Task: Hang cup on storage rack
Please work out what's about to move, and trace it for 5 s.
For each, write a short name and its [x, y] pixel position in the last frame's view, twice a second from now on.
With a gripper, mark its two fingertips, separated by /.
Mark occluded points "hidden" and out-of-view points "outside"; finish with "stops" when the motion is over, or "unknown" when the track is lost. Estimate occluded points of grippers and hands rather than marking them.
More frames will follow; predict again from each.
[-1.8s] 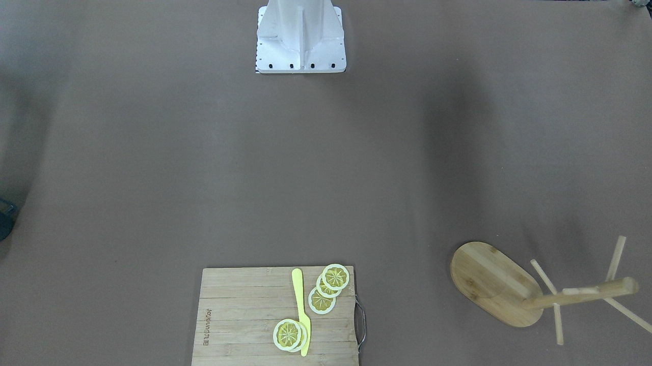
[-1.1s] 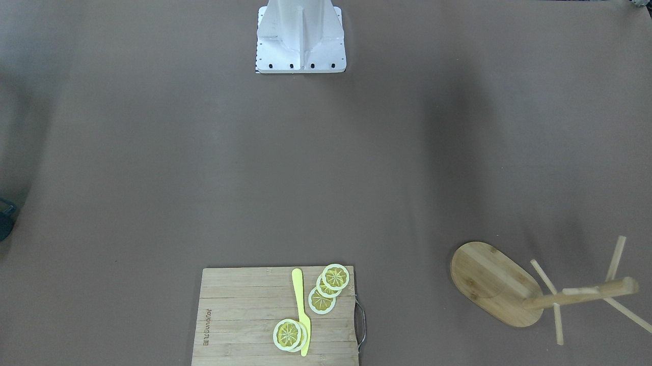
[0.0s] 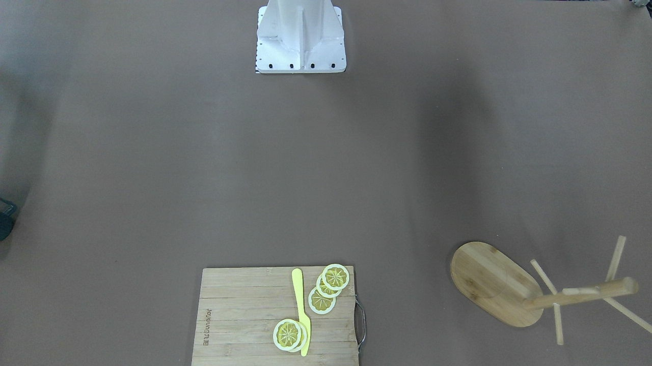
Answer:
blue mug: [1, 221] [1, 221] [1, 221] [1, 221] [1, 221] [1, 221] [1, 221] [2, 222] [3, 225] [4, 227] [24, 227]

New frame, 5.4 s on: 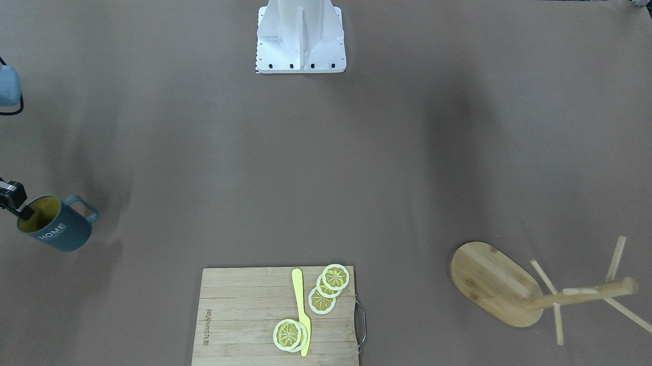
blue mug: [57, 224] [132, 205] [207, 186] [272, 171] [310, 167] [333, 164] stops
robot's left gripper: outside outside outside outside outside outside outside outside outside/[648, 131] [619, 161]/[578, 137] [550, 175]/[513, 152]
robot's right gripper: [39, 214]/[37, 214] [127, 199]/[126, 198] [209, 174]/[208, 173] [267, 147]/[266, 146] [324, 145]/[323, 144] [334, 142]/[330, 136] [337, 143]/[323, 128] [284, 161]/[253, 141] [208, 189]/[169, 175] [106, 204]/[61, 197] outside

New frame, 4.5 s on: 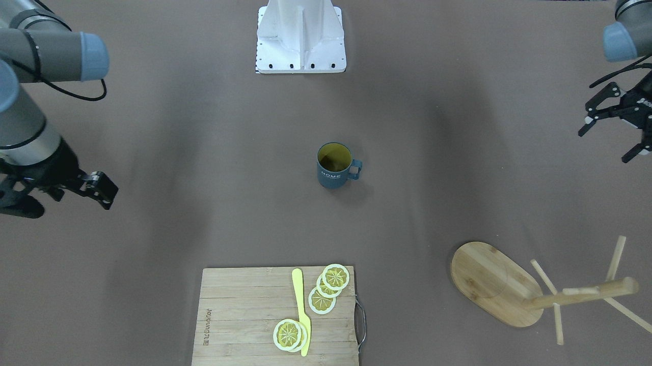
robot's left gripper: [622, 161]/[581, 137] [552, 174]/[515, 151] [495, 183]/[459, 162] [441, 179]/[407, 161] [401, 177]/[370, 160] [392, 182]/[362, 166] [382, 178]/[355, 162] [370, 173]/[355, 164] [362, 171]/[350, 163] stops
robot's right gripper: [111, 204]/[65, 197] outside outside outside stops

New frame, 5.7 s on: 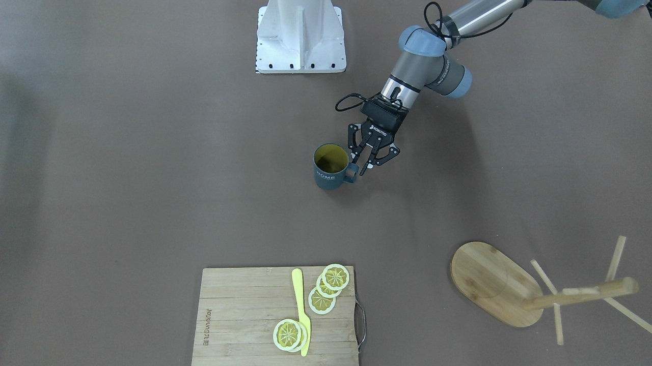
blue mug: [332, 167] [332, 167] [331, 167] [331, 166] [332, 165] [333, 169] [346, 177] [362, 186] [381, 199] [421, 234] [466, 264]
robot's left gripper: [361, 175]/[351, 169] [363, 184]/[354, 179] [360, 187]/[351, 181] [356, 184]/[350, 180] [353, 182]/[351, 181] [354, 184]/[352, 184] [338, 174]/[337, 173] [344, 178]/[343, 178] [368, 196]/[368, 196] [396, 227]/[397, 227] [455, 269]/[457, 270]

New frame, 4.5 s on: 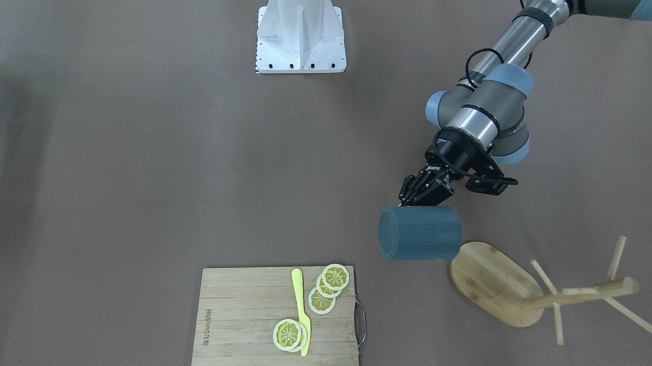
blue mug: [420, 233] [465, 263] [506, 290] [517, 288] [532, 288] [544, 288] [552, 287] [554, 288] [556, 286] [559, 286] [563, 288]
robot's left gripper: [393, 225]/[394, 225] [453, 268]/[455, 269] [466, 273]/[469, 274] [474, 272]/[476, 273] [487, 273]/[490, 274] [500, 274]/[503, 275] [507, 272]/[510, 273] [510, 273]/[512, 274] [512, 271]/[515, 272] [514, 270]/[516, 271] [518, 272]/[521, 273]

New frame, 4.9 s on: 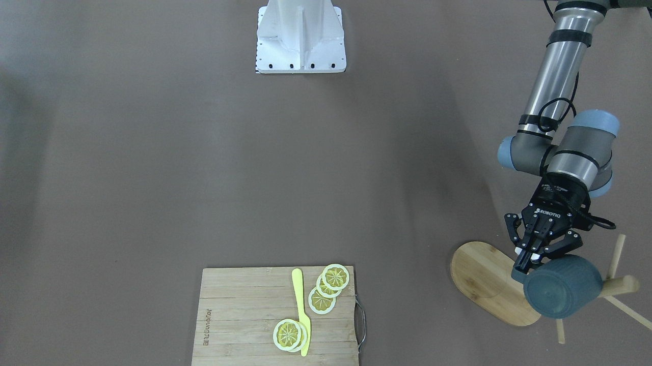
blue mug: [562, 287] [564, 293] stops
robot's left gripper: [517, 271]/[519, 272] [519, 272]/[522, 273] [508, 266]/[535, 277] [500, 255]/[549, 274] [506, 229]/[556, 245] [509, 201]/[561, 211] [499, 164]/[534, 156] [501, 156]/[512, 132] [517, 161]/[508, 128] [514, 156]/[495, 120] [529, 158]/[506, 122]

